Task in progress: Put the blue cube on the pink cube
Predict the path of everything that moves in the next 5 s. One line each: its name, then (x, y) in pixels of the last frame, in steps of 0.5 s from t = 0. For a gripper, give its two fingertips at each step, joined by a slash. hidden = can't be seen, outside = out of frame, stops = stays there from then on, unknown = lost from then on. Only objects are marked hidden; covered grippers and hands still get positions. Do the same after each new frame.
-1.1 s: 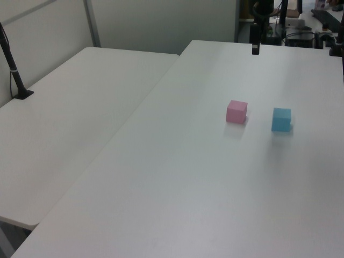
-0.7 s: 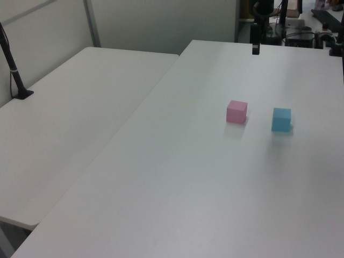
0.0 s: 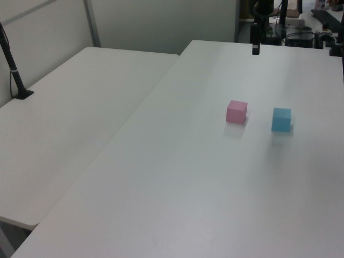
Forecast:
blue cube: (282, 120) (282, 120) (282, 120) (282, 120) (281, 120) (282, 118) (272, 88) (260, 81) (250, 90) (244, 93) (242, 98)
gripper: (262, 44)/(256, 55) (264, 48)/(260, 60) (276, 70)/(275, 82) (281, 99)/(283, 112) (281, 111)/(284, 124) (281, 113)/(283, 122) (274, 76)/(274, 84) (257, 72)/(255, 80) (251, 84)/(249, 92) (247, 86)/(244, 95) (244, 93)/(241, 103)

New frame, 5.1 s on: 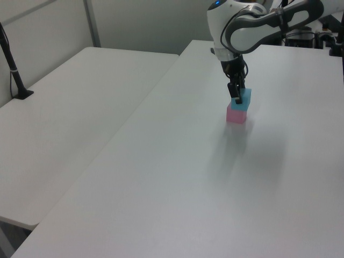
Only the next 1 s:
gripper: (243, 94)/(240, 104) (242, 86)/(236, 100) (250, 50)/(244, 61)

